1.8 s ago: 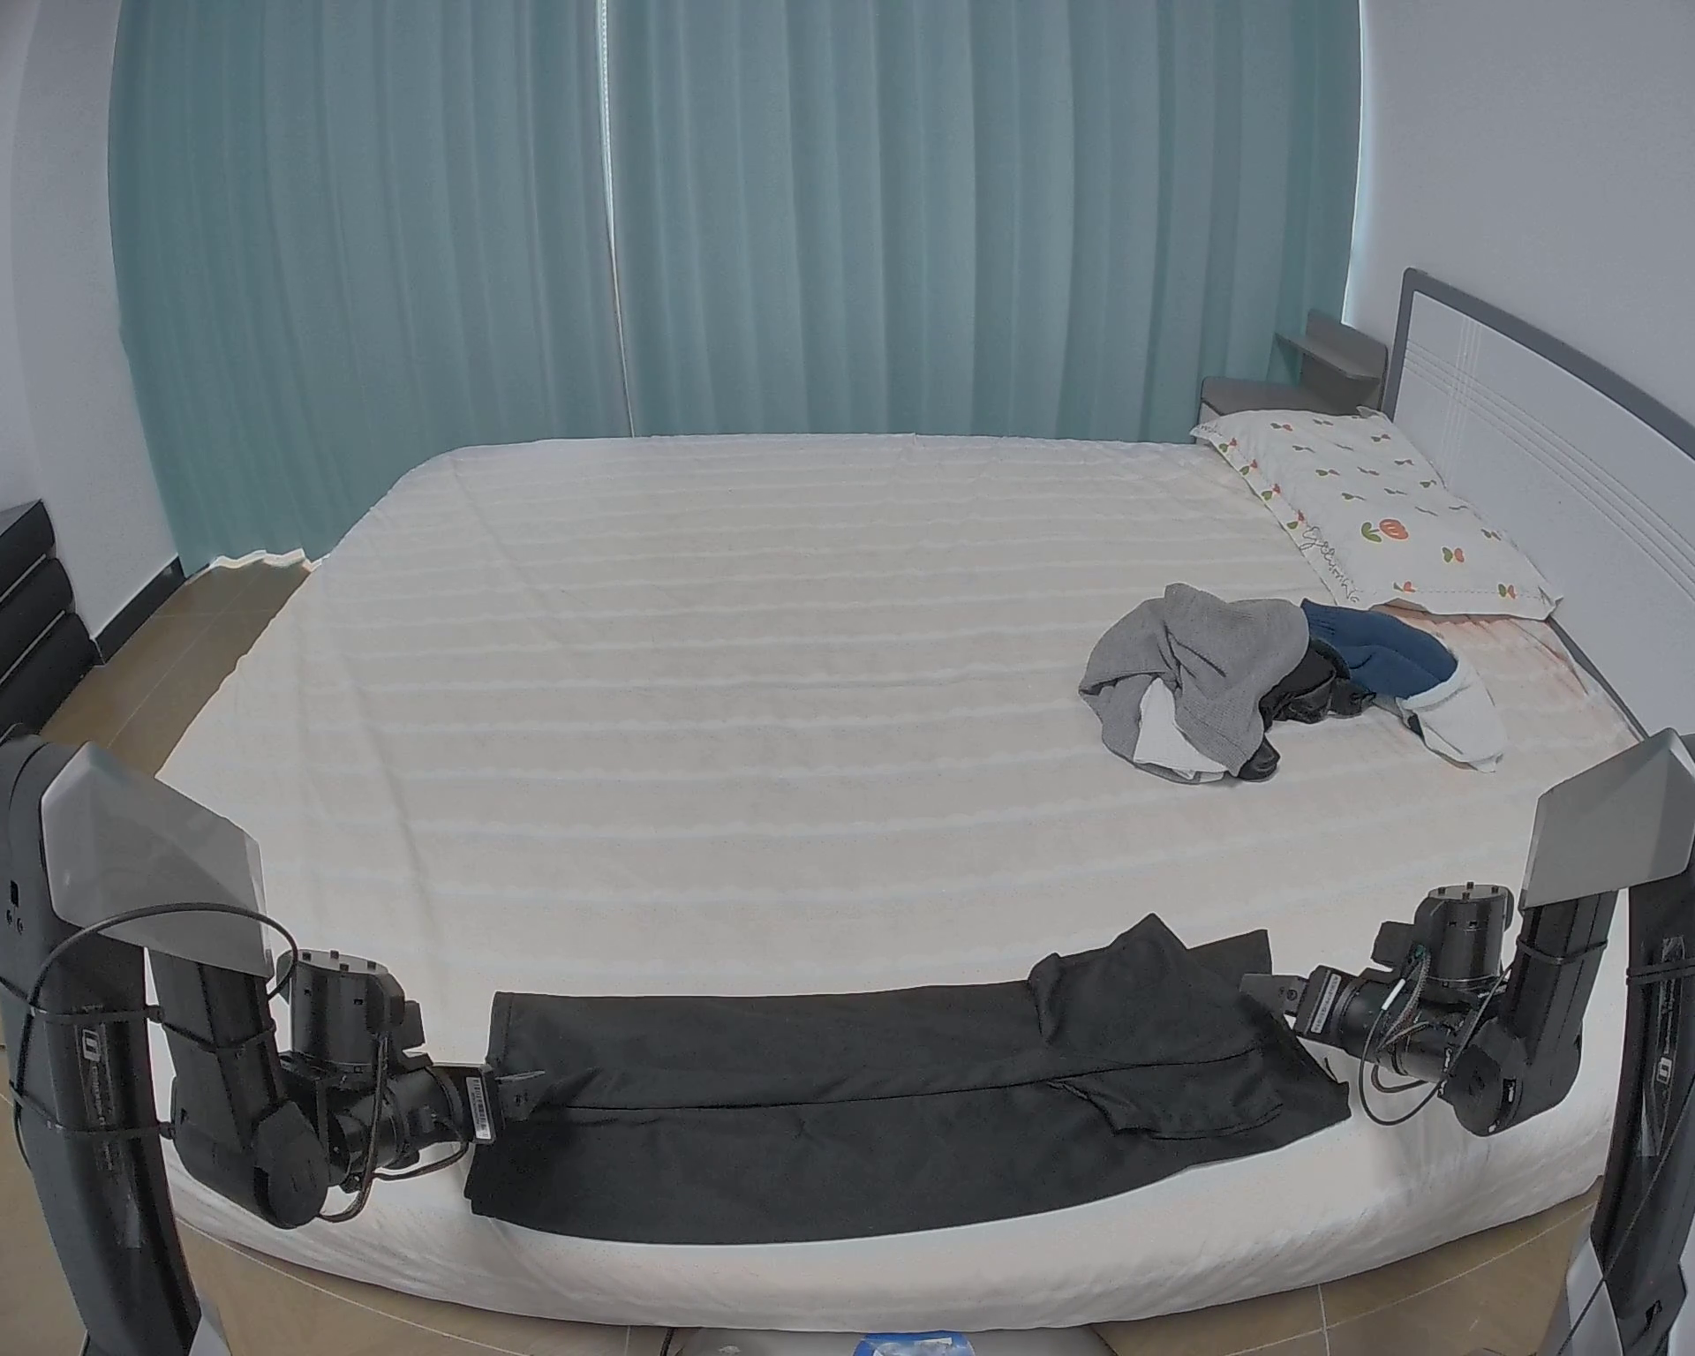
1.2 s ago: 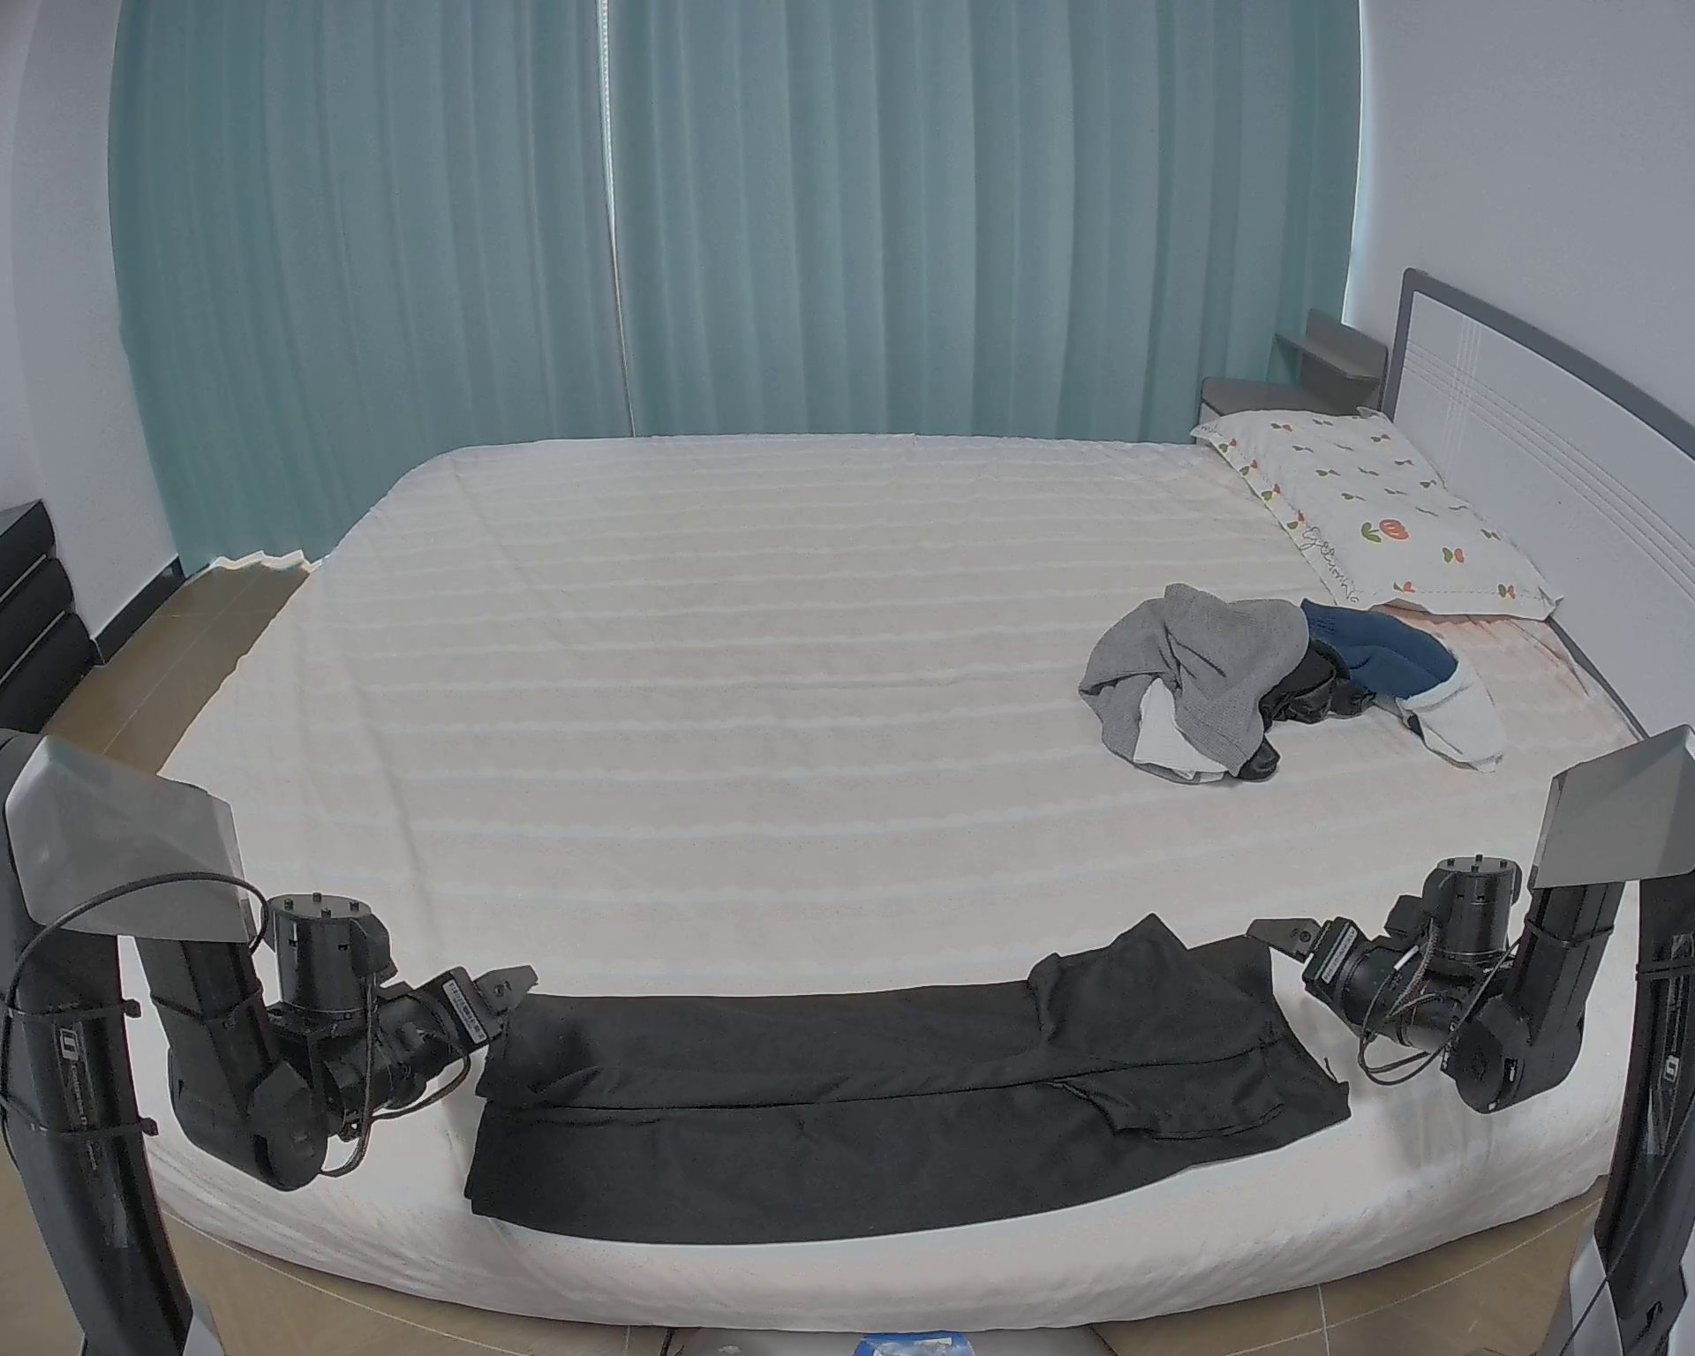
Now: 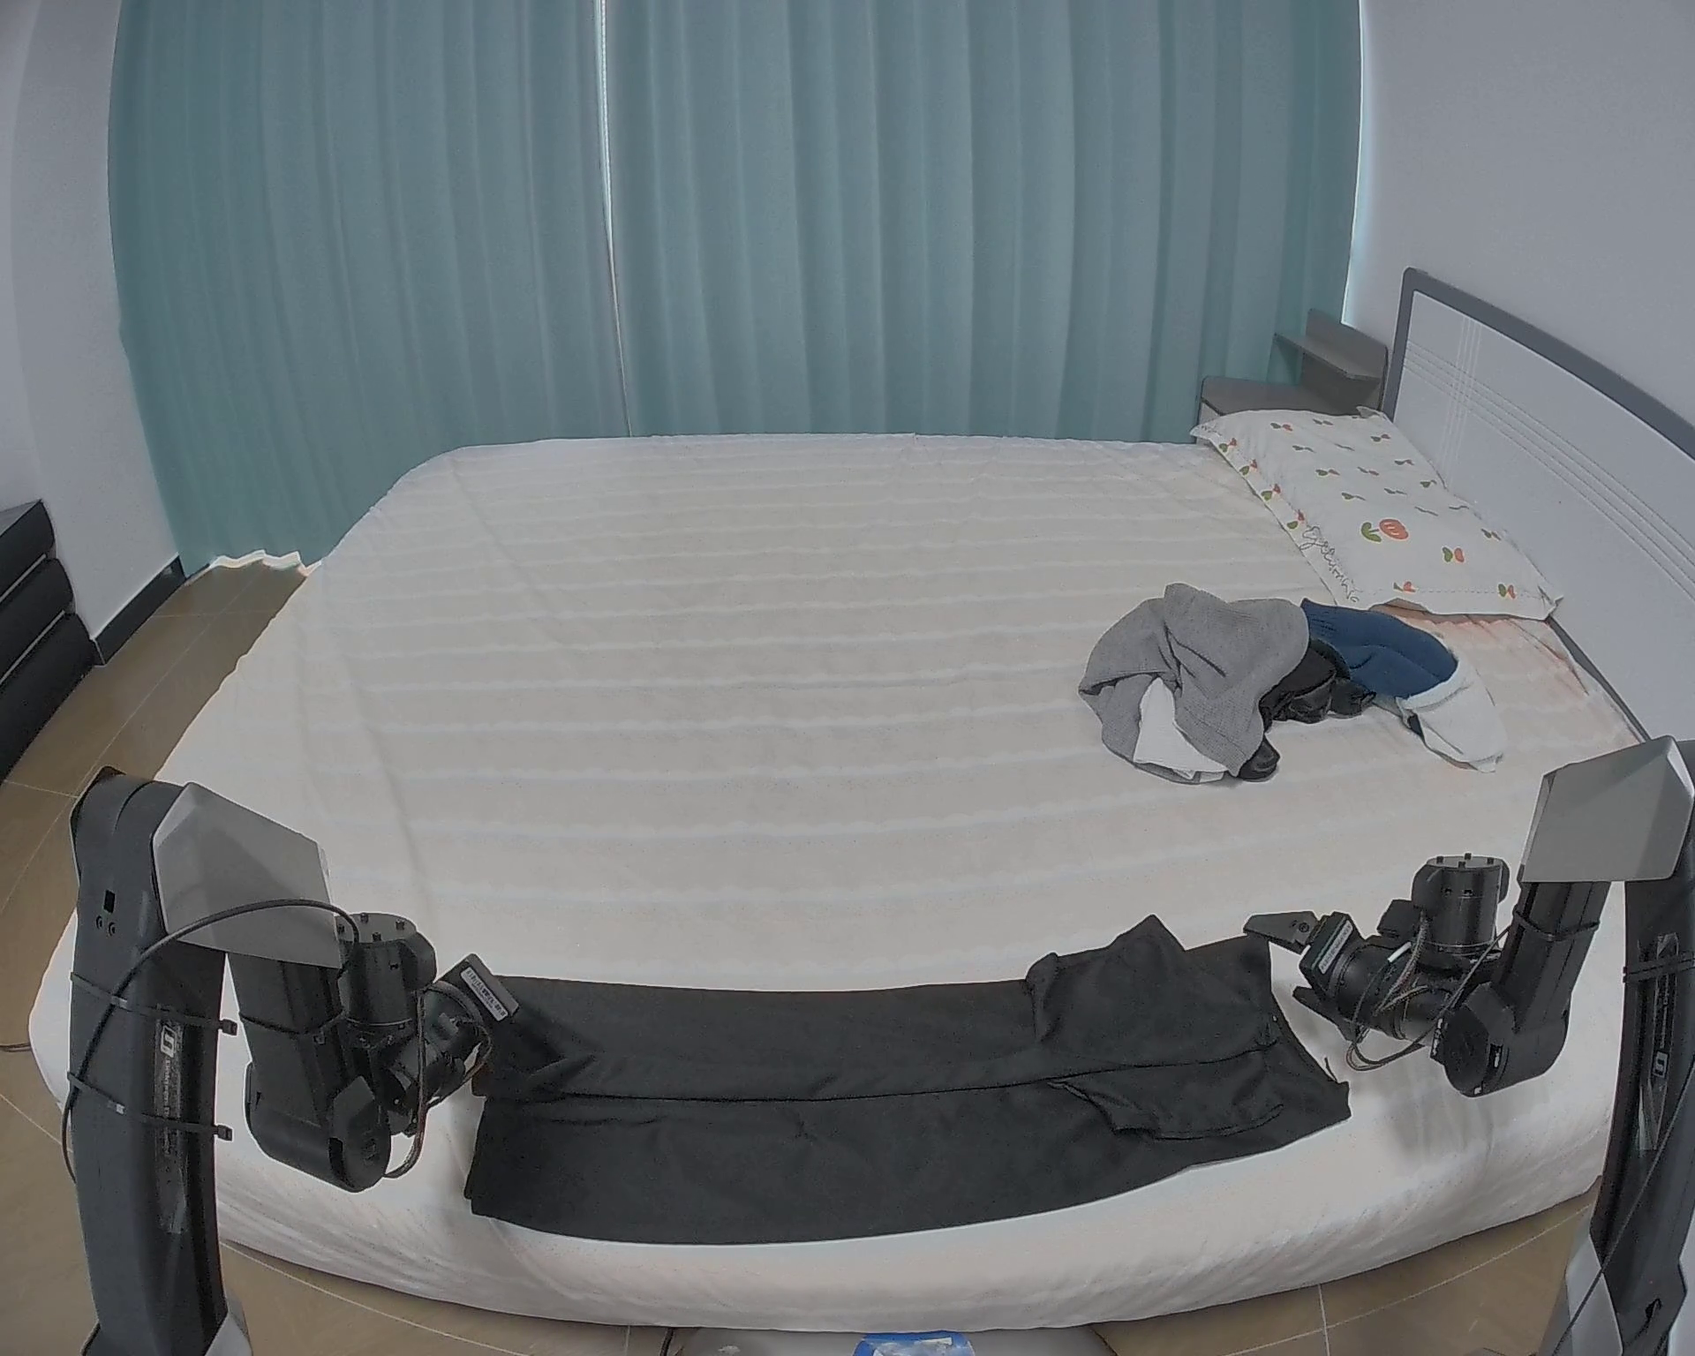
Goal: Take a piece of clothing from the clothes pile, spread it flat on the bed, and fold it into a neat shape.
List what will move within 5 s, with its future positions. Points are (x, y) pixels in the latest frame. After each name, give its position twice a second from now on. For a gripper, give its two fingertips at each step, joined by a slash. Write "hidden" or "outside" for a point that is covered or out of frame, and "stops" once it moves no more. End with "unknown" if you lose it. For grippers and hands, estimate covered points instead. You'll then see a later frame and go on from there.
robot's left gripper: (482, 982)/(486, 979) (478, 992)/(483, 989) (479, 994)/(483, 991) (478, 994)/(482, 990) (478, 997)/(483, 994) (446, 1024)/(520, 968) (443, 1030)/(508, 963) stops
robot's right gripper: (1254, 914)/(1300, 980) (1249, 909)/(1295, 974) (1235, 895)/(1283, 957) (1262, 920)/(1265, 923) (1260, 908)/(1271, 920) (1233, 846)/(1283, 903) (1214, 884)/(1268, 936) (1177, 914)/(1239, 953) (1190, 956)/(1219, 970) (1241, 982)/(1245, 983) (1252, 1014)/(1256, 1015)

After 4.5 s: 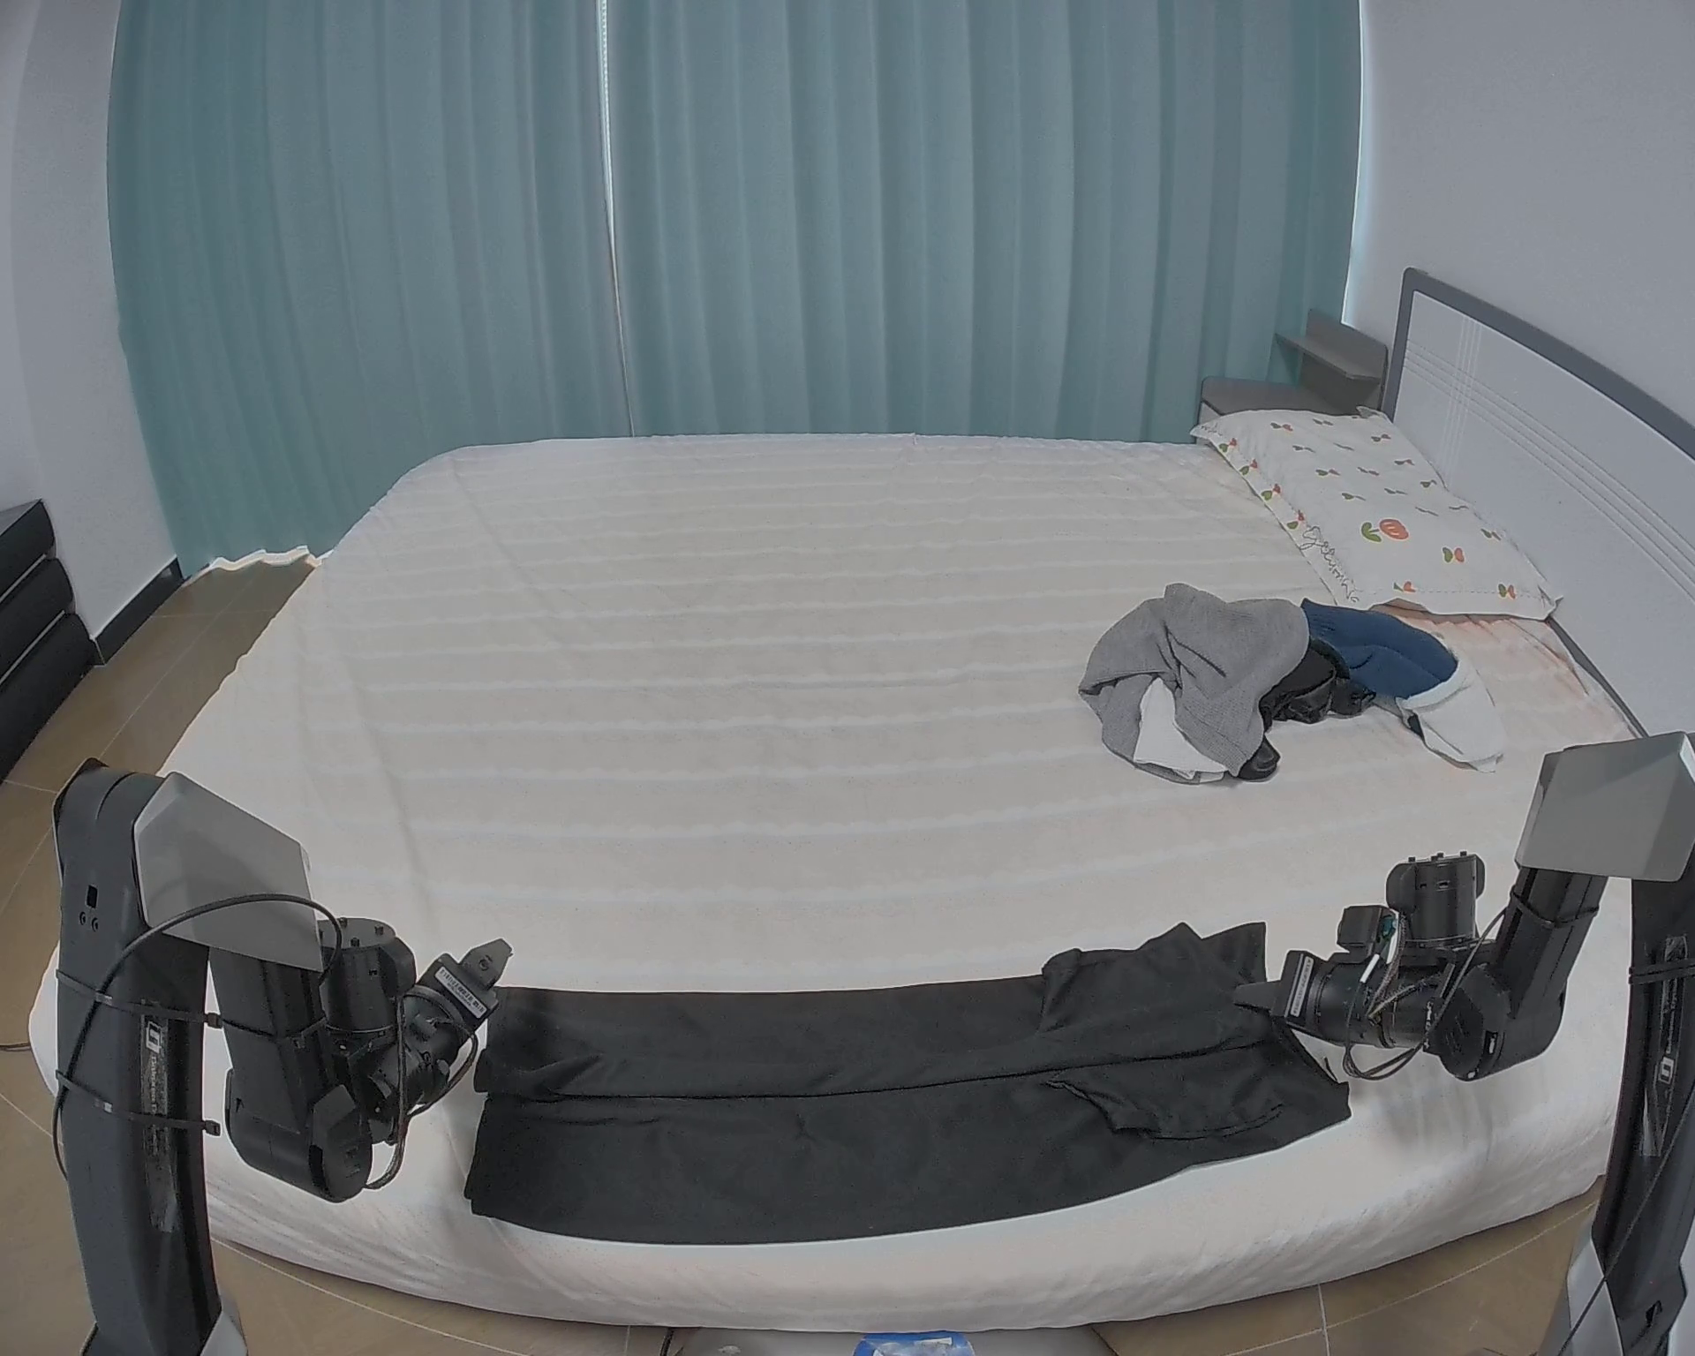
robot's left gripper: (441, 1020)/(503, 949) (438, 1030)/(501, 959) (427, 1061)/(492, 990) (456, 1093)/(532, 1028) (472, 1078)/(509, 1049) (483, 1036)/(488, 1032) (485, 1022)/(489, 1017) (486, 1019)/(489, 1015) (487, 1008)/(491, 1004) (469, 940)/(472, 935) (461, 1029)/(465, 1026)
robot's right gripper: (1241, 982)/(1245, 983) (1252, 1014)/(1256, 1015) (1218, 937)/(1288, 967) (1216, 927)/(1279, 998) (1229, 962)/(1293, 1037) (1206, 982)/(1274, 1058) (1194, 995)/(1263, 1068) (1199, 985)/(1254, 1048) (1230, 997)/(1234, 1001) (1256, 830)/(1258, 835) (1248, 982)/(1252, 985)

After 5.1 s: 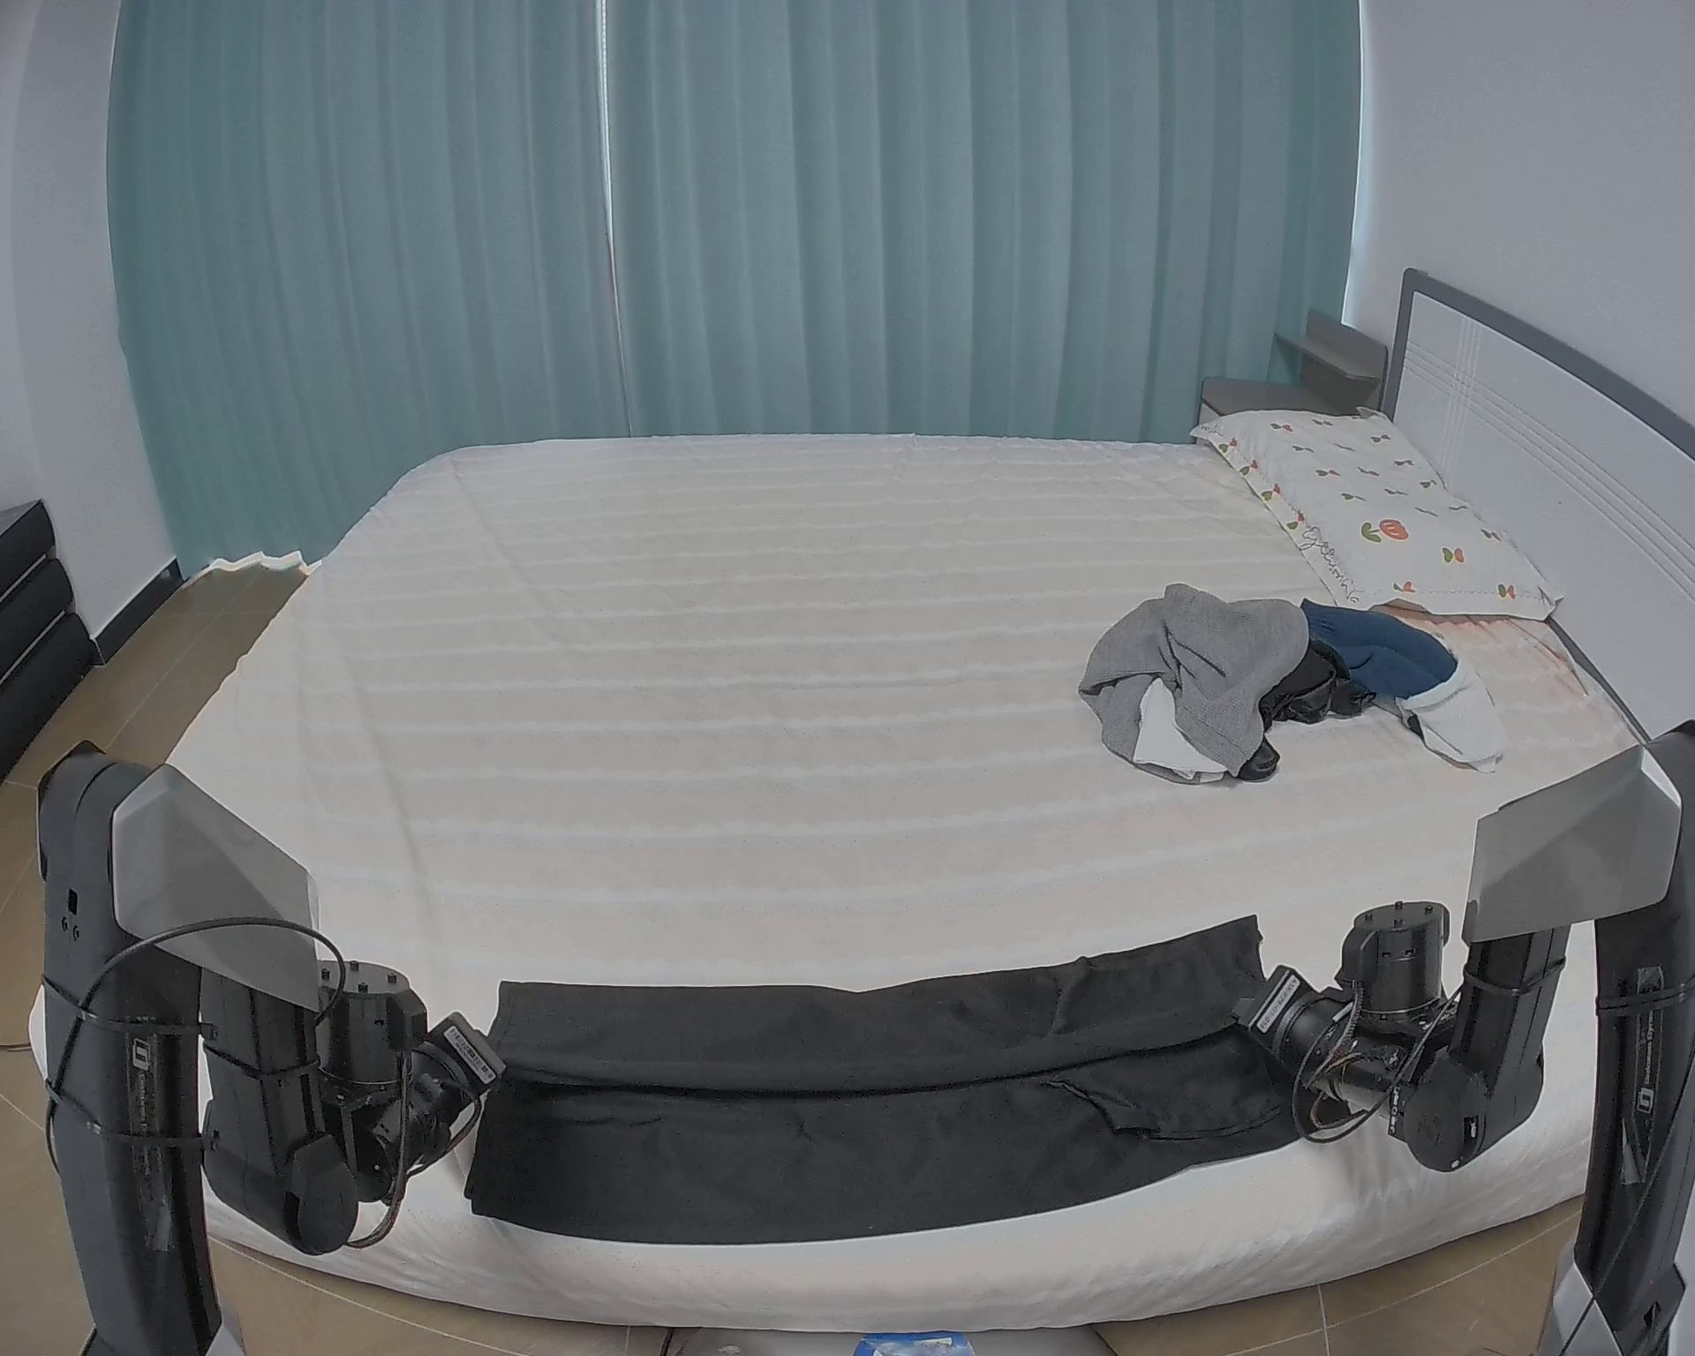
black shirt: (906, 1091) (906, 1091) (906, 1091) (906, 1091) (906, 1091) (906, 1091) (906, 1089) (906, 1087) (903, 1048) (900, 1017) (900, 1015)
robot's left gripper: (464, 1046)/(468, 1042) (467, 1079)/(485, 1067) (415, 1056)/(493, 990) (461, 996)/(532, 929) (503, 983)/(514, 973) (483, 983)/(487, 979) (453, 1020)/(513, 960) (439, 1067)/(503, 989) (448, 1080)/(515, 1005) (466, 1114)/(548, 1054) (473, 1110)/(558, 1053)
robot's right gripper: (1244, 995)/(1247, 999) (1238, 1021)/(1242, 1024) (1236, 966)/(1304, 1028) (1263, 925)/(1321, 993) (1258, 926)/(1312, 997) (1264, 905)/(1311, 981) (1256, 902)/(1303, 977) (1256, 927)/(1302, 1004) stops

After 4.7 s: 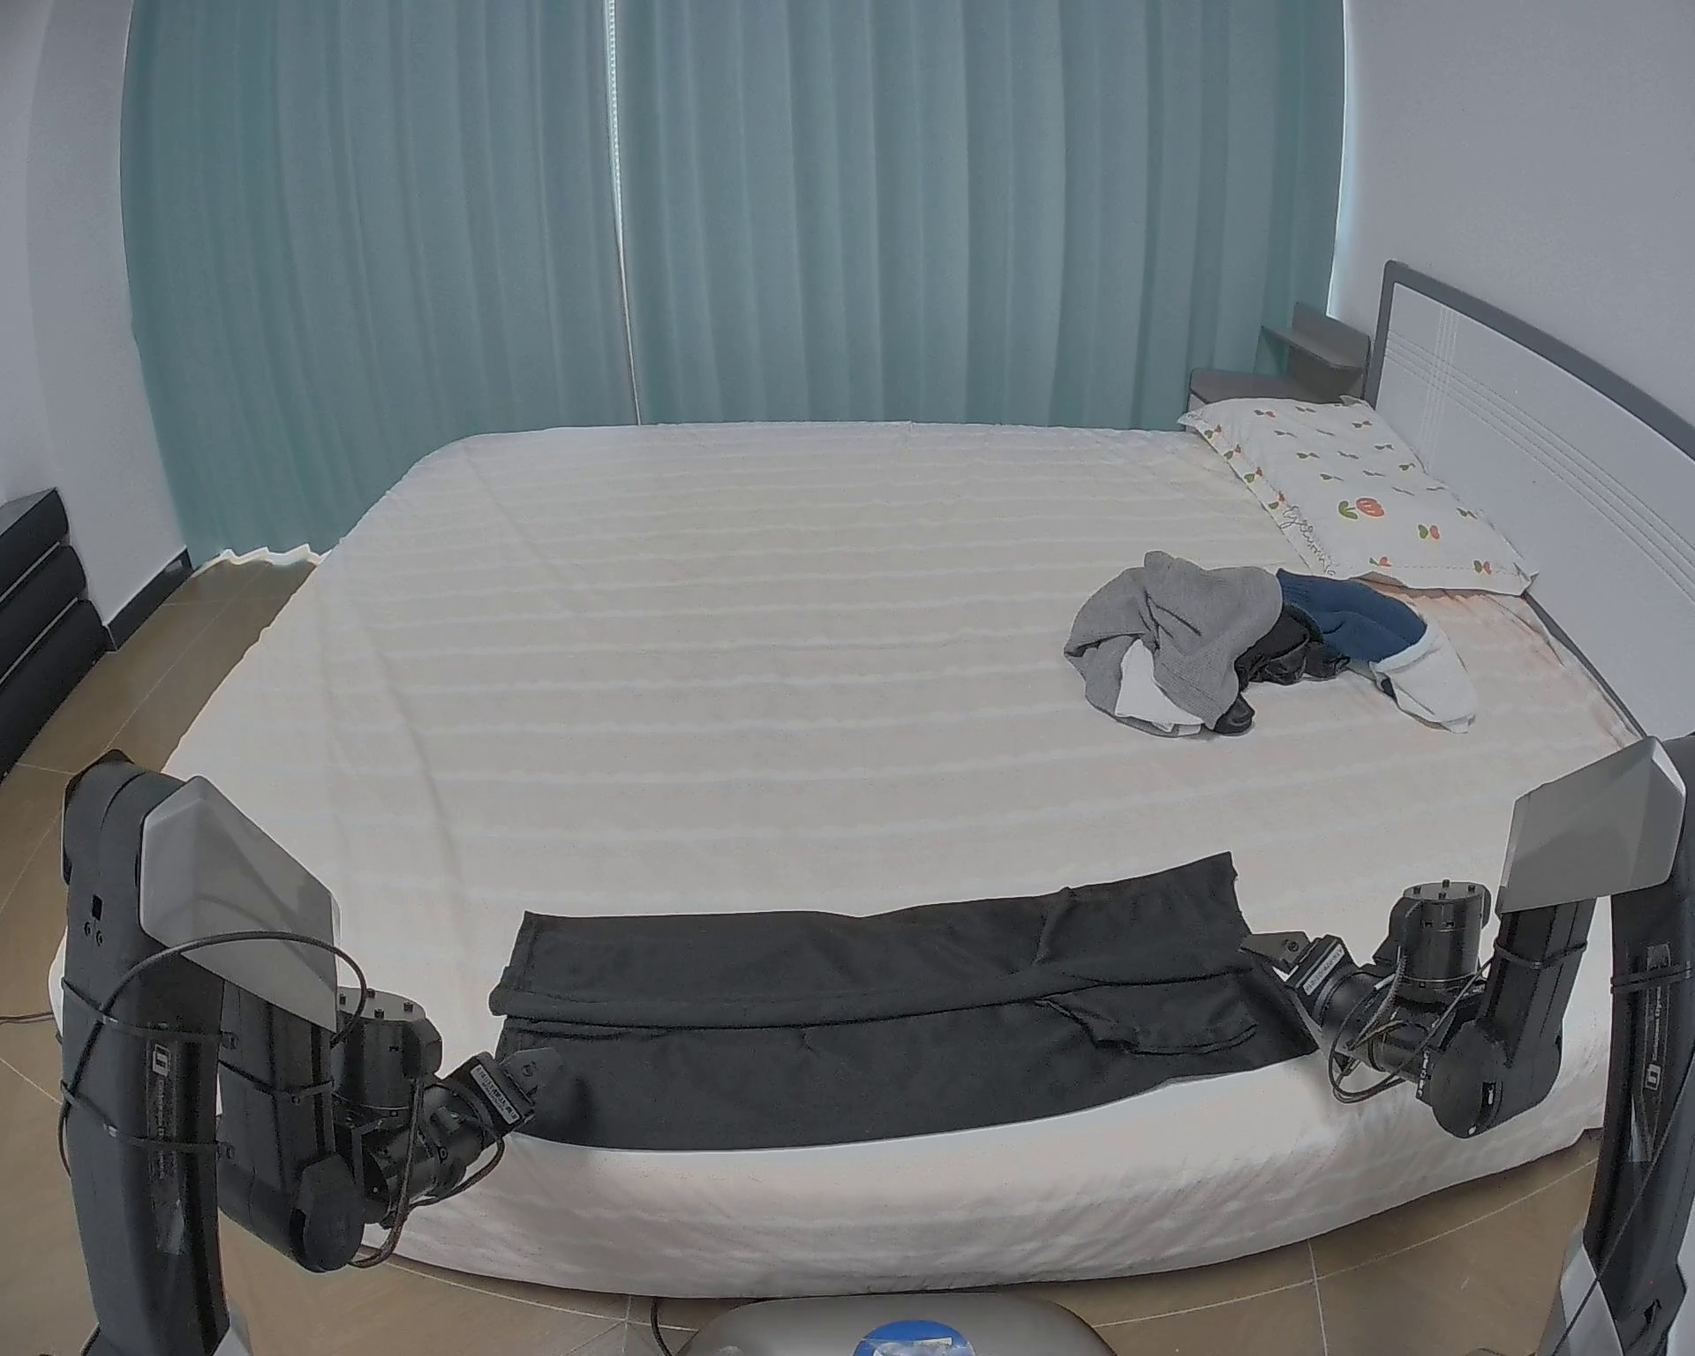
robot's left gripper: (467, 1118)/(550, 1059) (478, 1109)/(552, 1061) (490, 1115)/(496, 1112) (478, 1126)/(484, 1124) (427, 1105)/(516, 1055) (442, 988)/(519, 925) (478, 974)/(545, 901) (482, 988)/(549, 917) (487, 1025)/(577, 984) (505, 1014)/(601, 988) (507, 1011)/(603, 986)
robot's right gripper: (1251, 934)/(1298, 1010) (1250, 934)/(1298, 1009) (1250, 935)/(1298, 1011) (1250, 936)/(1298, 1011) (1260, 927)/(1306, 1004) (1272, 933)/(1321, 1010) (1168, 969)/(1228, 1041) (1209, 958)/(1263, 1033) (1240, 946)/(1289, 1022) (1237, 967)/(1289, 1039) (1235, 973)/(1288, 1044)

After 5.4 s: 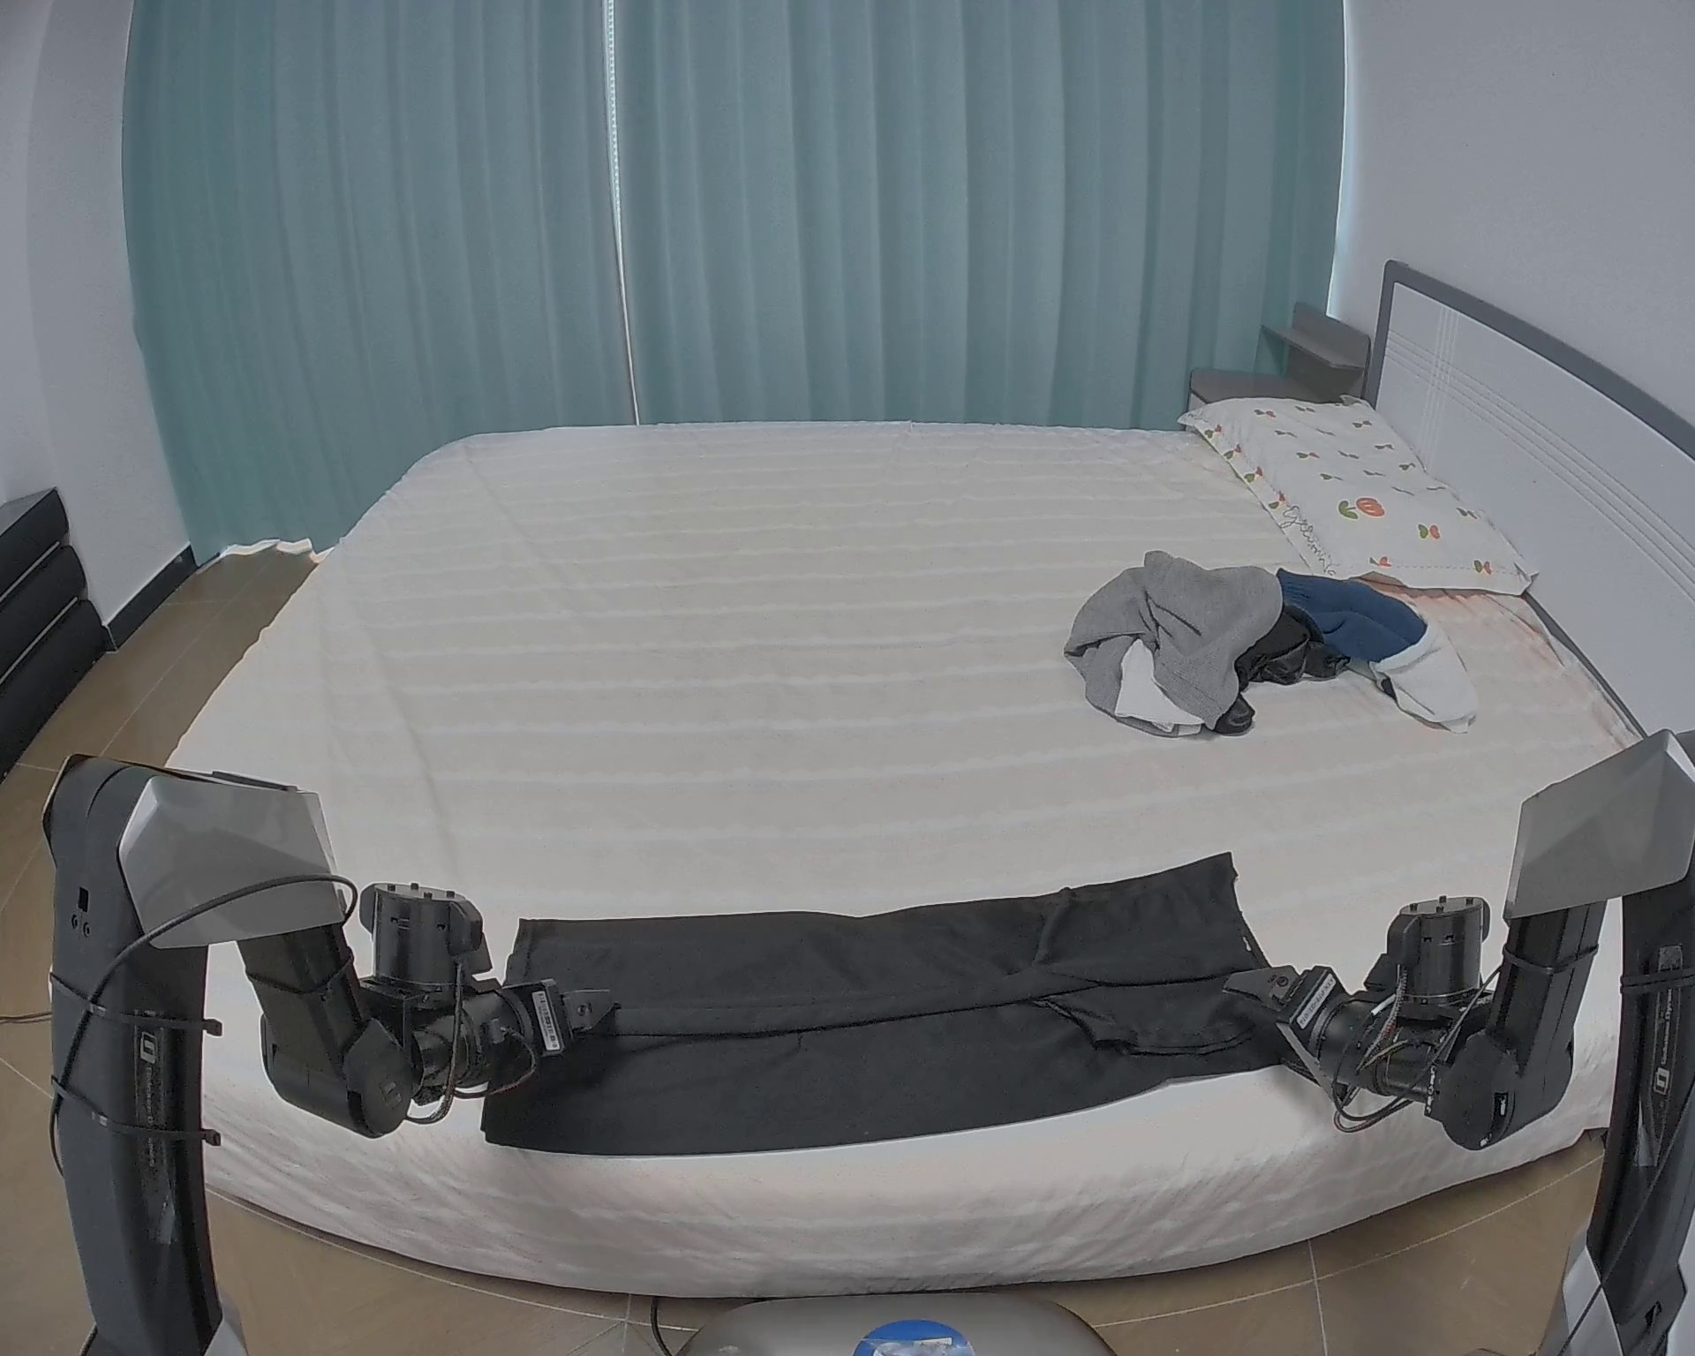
black shirt: (898, 1017) (898, 1016) (898, 1015) (899, 1002) (905, 980) (898, 975) (858, 969) (789, 967) (746, 973) stops
robot's left gripper: (507, 1014)/(606, 998) (509, 1018)/(592, 1008) (552, 1013)/(561, 1012) (552, 991)/(560, 989) (577, 953)/(584, 950) (597, 933)/(605, 929) (655, 903)/(665, 900) (744, 871)/(754, 867) (823, 858)/(833, 854) (793, 895)/(904, 845) (709, 938)/(812, 877)
robot's right gripper: (1234, 973)/(1287, 1045) (1235, 974)/(1287, 1045) (1235, 972)/(1288, 1043) (1293, 898)/(1331, 980) (1289, 901)/(1326, 982) (1289, 900)/(1323, 985) (1285, 905)/(1319, 989) (1281, 911)/(1318, 993) (1278, 916)/(1316, 996) (1274, 926)/(1315, 1003) (1273, 929)/(1314, 1006)

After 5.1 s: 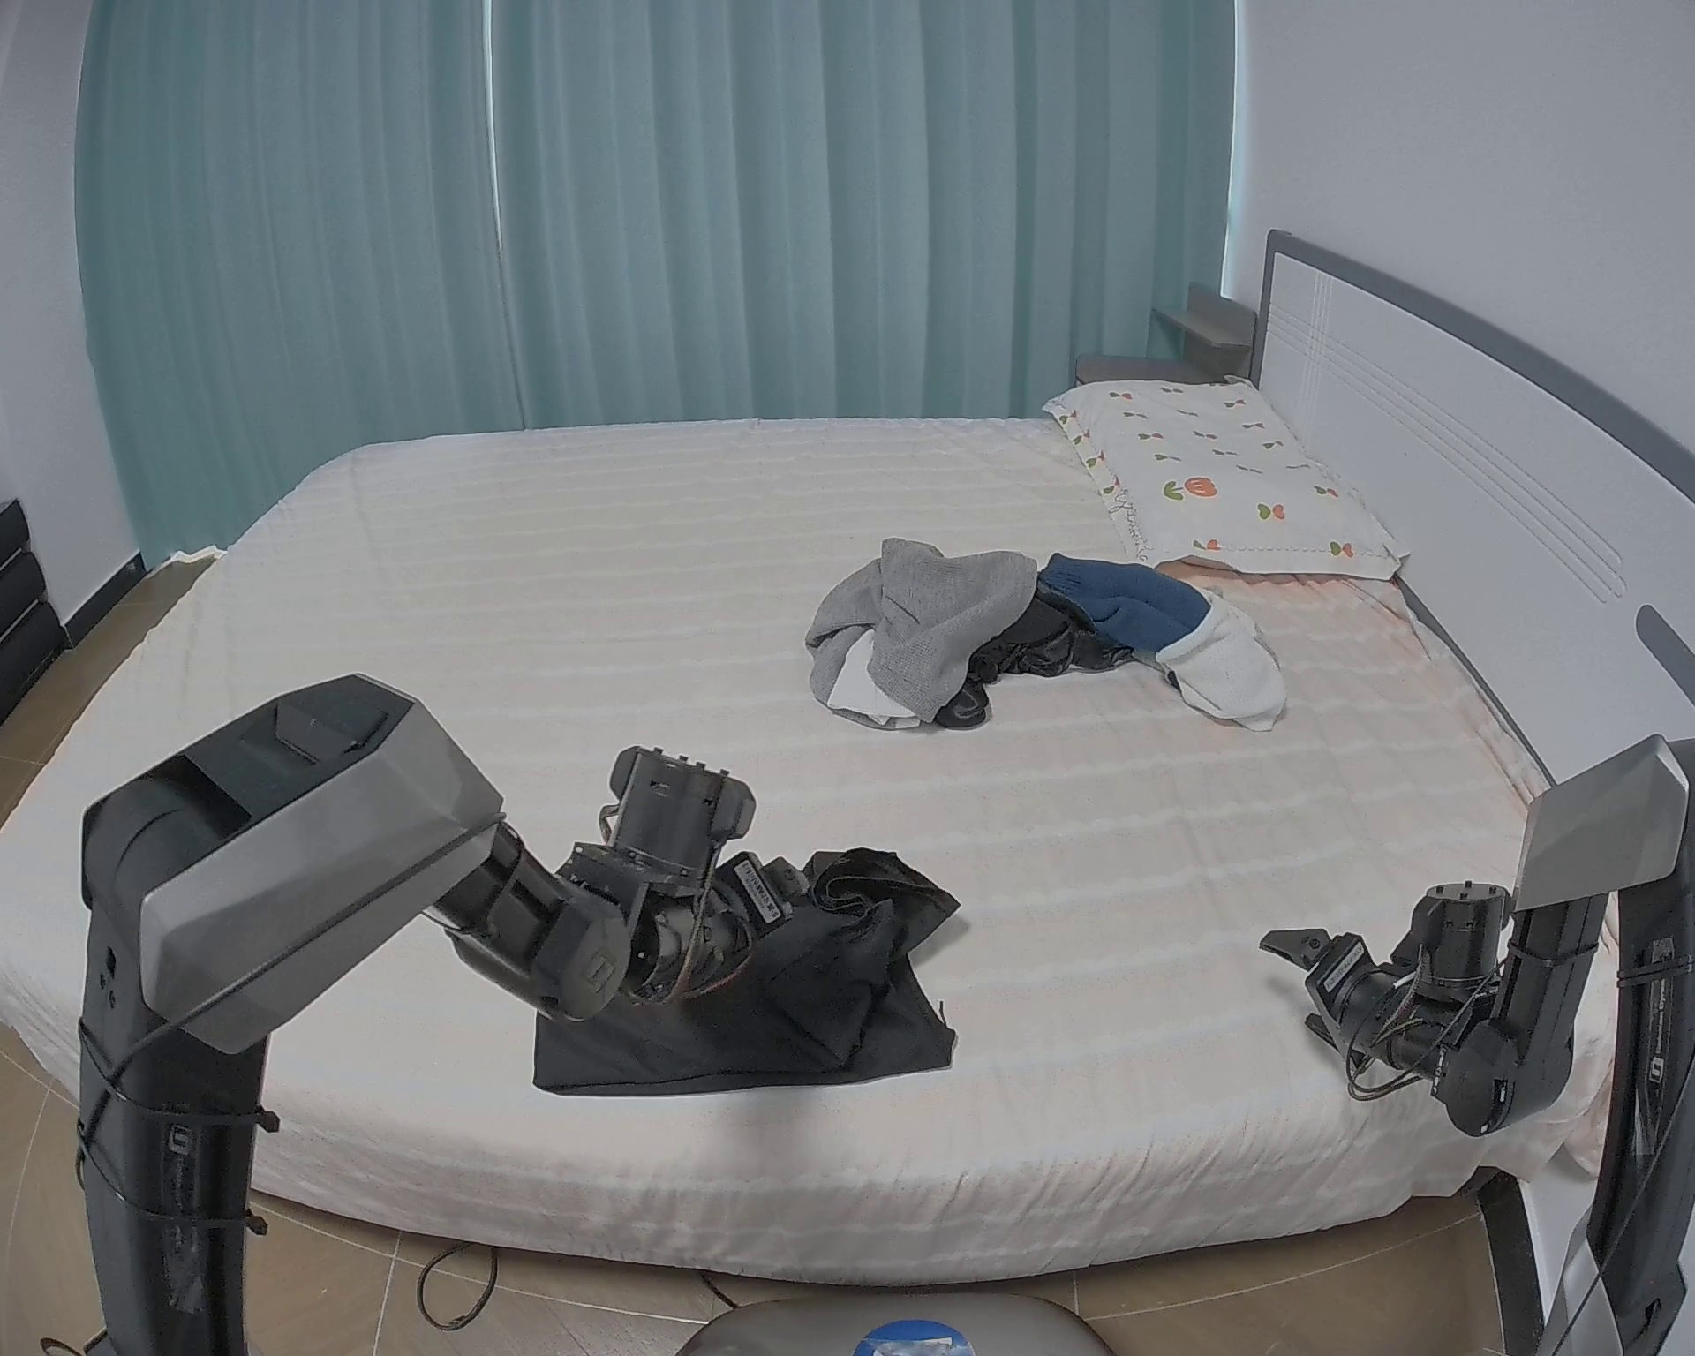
black shirt: (739, 980) (739, 980) (832, 983) (879, 989) (926, 996) (945, 998) stops
robot's left gripper: (693, 949)/(795, 885) (614, 966)/(688, 880) (582, 982)/(646, 890) (576, 981)/(638, 888) (577, 971)/(638, 879) (578, 977)/(638, 886) stops
robot's right gripper: (1272, 930)/(1313, 1007) (1268, 936)/(1312, 1011) (1266, 943)/(1311, 1014) (1250, 960)/(1305, 1027) (1115, 977)/(1207, 1018) (997, 946)/(1109, 970) (979, 994)/(1097, 987) (1057, 992)/(1172, 991) (1154, 1010)/(1262, 1020) (1130, 959)/(1221, 993) (1112, 984)/(1191, 1007)

